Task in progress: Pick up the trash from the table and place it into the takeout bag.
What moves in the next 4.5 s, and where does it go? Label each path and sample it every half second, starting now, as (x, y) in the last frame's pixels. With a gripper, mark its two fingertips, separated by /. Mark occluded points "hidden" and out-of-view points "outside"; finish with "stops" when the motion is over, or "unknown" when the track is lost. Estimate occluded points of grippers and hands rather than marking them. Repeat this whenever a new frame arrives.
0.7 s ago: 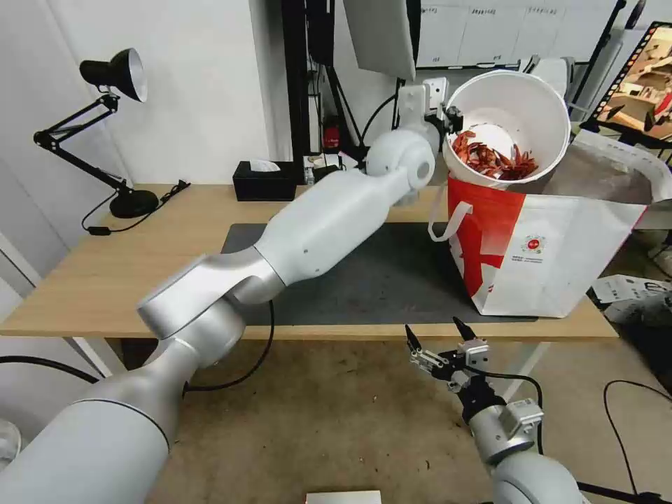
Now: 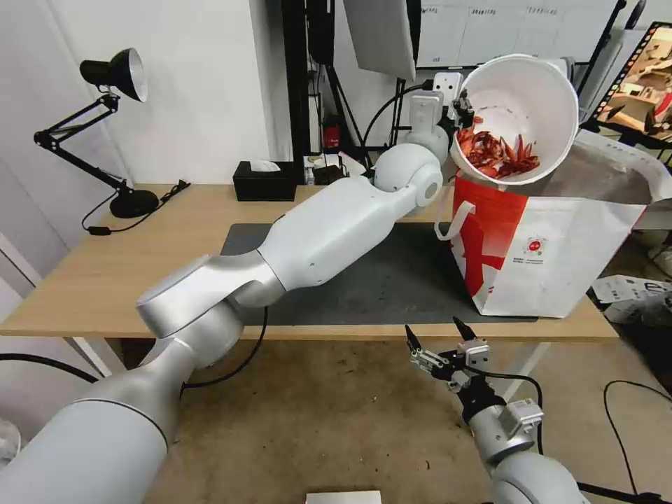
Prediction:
robot's left gripper: (464, 91)/(464, 91) (490, 104)/(491, 104) (504, 139)/(506, 140) (491, 146)/(523, 156) (438, 148)/(489, 163) (316, 187)/(365, 198) (231, 232)/(283, 242) (208, 269)/(262, 276) (191, 314)/(246, 316) (200, 334)/(253, 334)

